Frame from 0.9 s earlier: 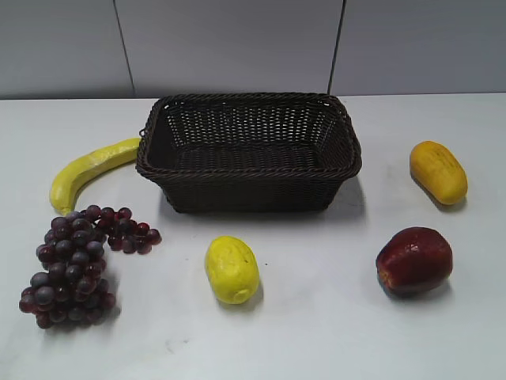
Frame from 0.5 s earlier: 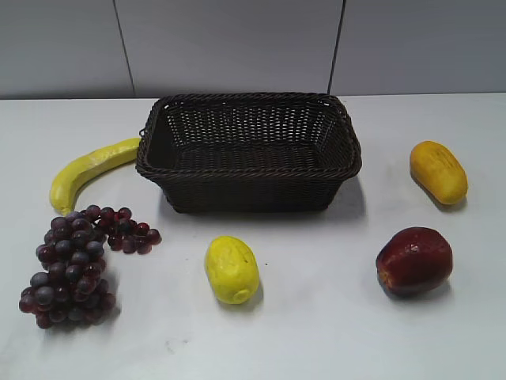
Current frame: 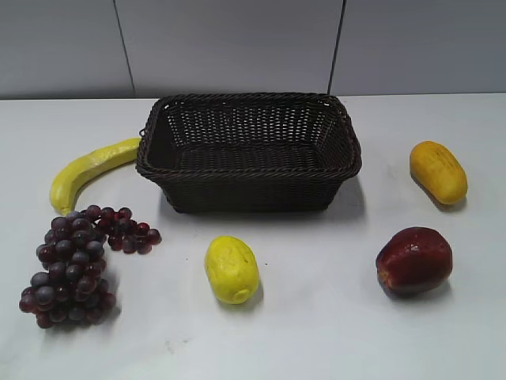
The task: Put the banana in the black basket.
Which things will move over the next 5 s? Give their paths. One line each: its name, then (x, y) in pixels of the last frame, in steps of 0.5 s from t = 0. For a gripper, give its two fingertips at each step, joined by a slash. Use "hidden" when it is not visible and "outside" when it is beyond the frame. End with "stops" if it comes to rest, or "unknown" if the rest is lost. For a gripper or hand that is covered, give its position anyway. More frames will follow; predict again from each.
yellow banana: (92, 169) (92, 169) (92, 169) (92, 169) (92, 169) (92, 169) (90, 172) (72, 99) (118, 30) (203, 49) (231, 119)
robot's left gripper: outside outside outside outside (8, 101)/(45, 117) (57, 164)/(86, 179) (69, 185)/(91, 194) (28, 112)/(46, 121) (104, 40)/(119, 55) (189, 62)/(200, 78) (199, 99)/(220, 126)

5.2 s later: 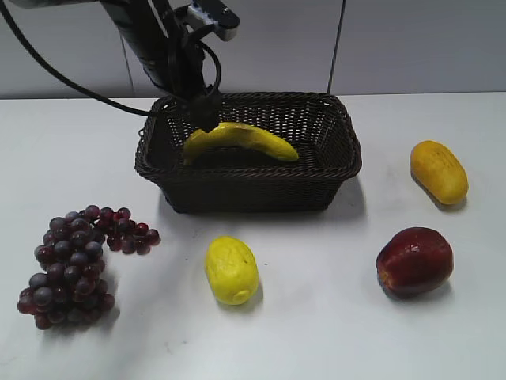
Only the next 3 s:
yellow banana: (240, 141) (238, 152) stops
robot's left gripper: (194, 104)/(217, 132) (61, 85)/(98, 103) outside outside outside outside outside

